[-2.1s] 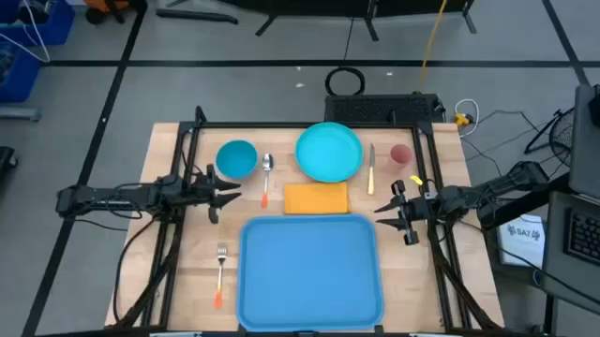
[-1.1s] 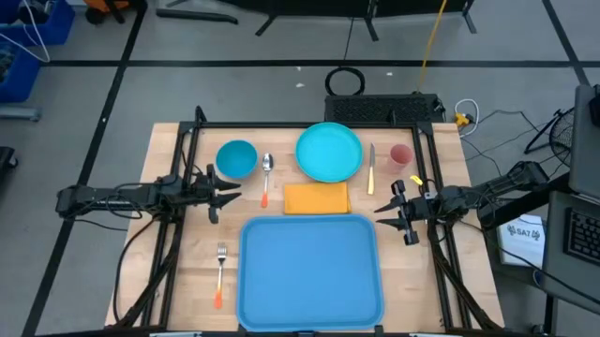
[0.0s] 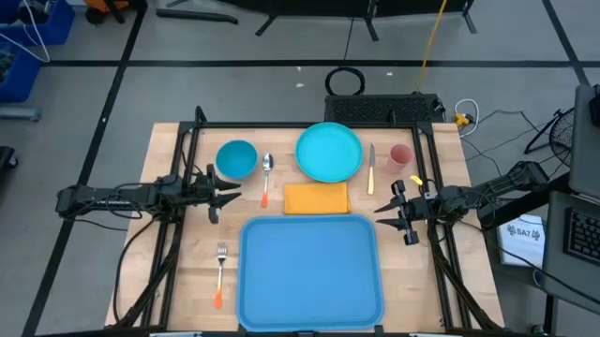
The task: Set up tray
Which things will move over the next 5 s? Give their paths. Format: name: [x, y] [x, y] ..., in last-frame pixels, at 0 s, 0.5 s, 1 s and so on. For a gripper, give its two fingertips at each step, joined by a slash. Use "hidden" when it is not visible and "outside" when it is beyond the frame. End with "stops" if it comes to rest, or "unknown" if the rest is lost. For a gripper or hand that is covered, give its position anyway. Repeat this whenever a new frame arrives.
robot's right gripper: [375, 222]/[374, 214] [379, 218]/[377, 211] [383, 174]/[386, 168] [414, 135]/[422, 133] [394, 155]/[399, 151] [375, 181]/[378, 175] [414, 136]/[418, 134] [405, 136]/[411, 134] [411, 144]/[422, 140] [405, 153]/[414, 149] [408, 152]/[411, 151]

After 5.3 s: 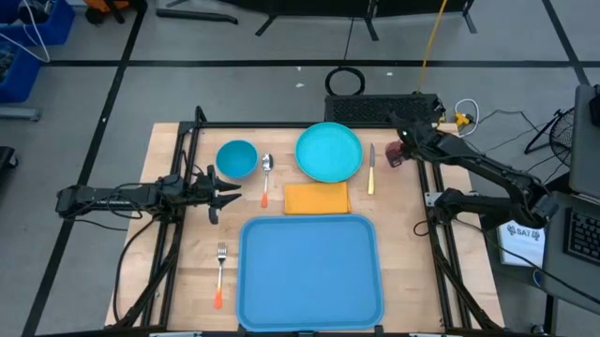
pink cup: [396, 154] [373, 160] [356, 195] [356, 220] [357, 227] stops
robot's right gripper: [405, 146]/[405, 146] [384, 149]/[384, 149] [359, 183]/[359, 183] [365, 209]/[365, 209] [363, 216]/[363, 216] [363, 216]/[363, 216] [361, 219]/[363, 215] [352, 217]/[355, 210] [354, 177]/[358, 168] [358, 151]/[364, 145] [360, 129]/[365, 125]

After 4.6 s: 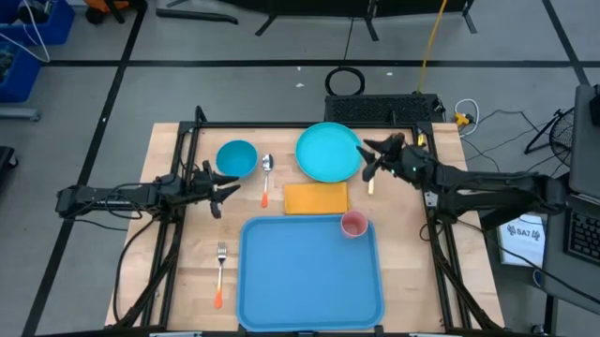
robot's right gripper: [357, 145]/[363, 139] [360, 128]/[366, 124] [360, 126]/[365, 122] [362, 134]/[368, 130] [362, 144]/[368, 140] [360, 151]/[365, 147] [356, 155]/[361, 152] [355, 149]/[361, 146] [355, 149]/[361, 146] [352, 149]/[357, 146] [353, 152]/[357, 150]

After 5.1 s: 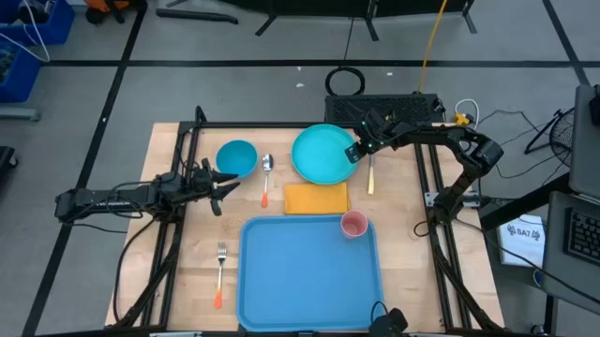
turquoise plate: [325, 154] [325, 159] [319, 161] [309, 213] [305, 270] [298, 274] [292, 277] [289, 276] [287, 274] stops
robot's right gripper: [352, 151]/[356, 149] [349, 140]/[349, 140] [340, 135]/[340, 135] [320, 175]/[320, 175] [308, 223]/[308, 223] [301, 235]/[301, 235] [293, 234]/[293, 234] [290, 230]/[290, 229] [289, 232]/[289, 232] [286, 234]/[286, 228] [293, 199]/[293, 191]

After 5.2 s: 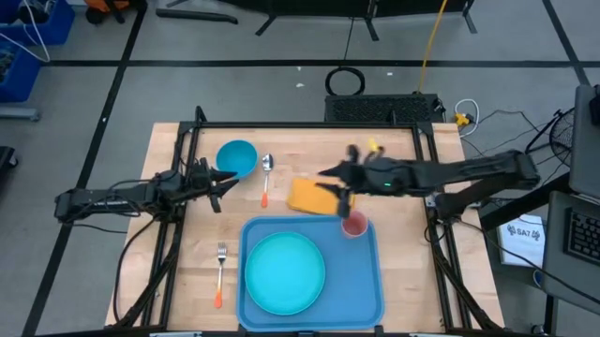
blue bowl: [237, 159] [237, 159] [237, 159] [237, 159] [237, 159] [236, 158] [242, 160] [242, 161] [243, 161] [244, 169] [251, 200]
robot's left gripper: [237, 173]/[239, 180] [227, 163]/[231, 167] [212, 156]/[218, 159] [210, 161]/[216, 163] [213, 159]/[219, 161] [217, 161]/[223, 163] [218, 160]/[224, 162] [222, 159]/[228, 161] [224, 162]/[229, 164] [228, 159]/[228, 159] [245, 180]/[245, 181]
robot's right gripper: [318, 181]/[320, 173] [363, 152]/[368, 145] [381, 151]/[387, 146] stops

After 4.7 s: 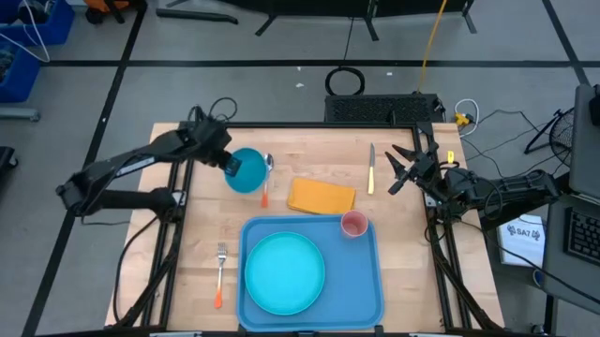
blue bowl: [247, 170] [254, 219] [265, 249] [272, 267] [277, 272] [280, 271] [283, 271] stops
robot's left gripper: [234, 161]/[234, 162] [251, 202]/[251, 202] [267, 228]/[267, 229] [272, 244]/[272, 244] [277, 244]/[277, 244] [282, 247]/[282, 248] [284, 251]/[284, 251] [286, 247]/[285, 252] [295, 226]/[294, 231] [280, 198]/[280, 204] [258, 179]/[260, 184]
robot's right gripper: [386, 152]/[391, 146] [386, 152]/[391, 146] [386, 152]/[391, 146] [386, 152]/[391, 146] [385, 152]/[390, 147] [385, 152]/[390, 147] [385, 152]/[390, 147] [385, 152]/[390, 147] [385, 152]/[390, 147] [383, 155]/[388, 150] [375, 157]/[379, 152]

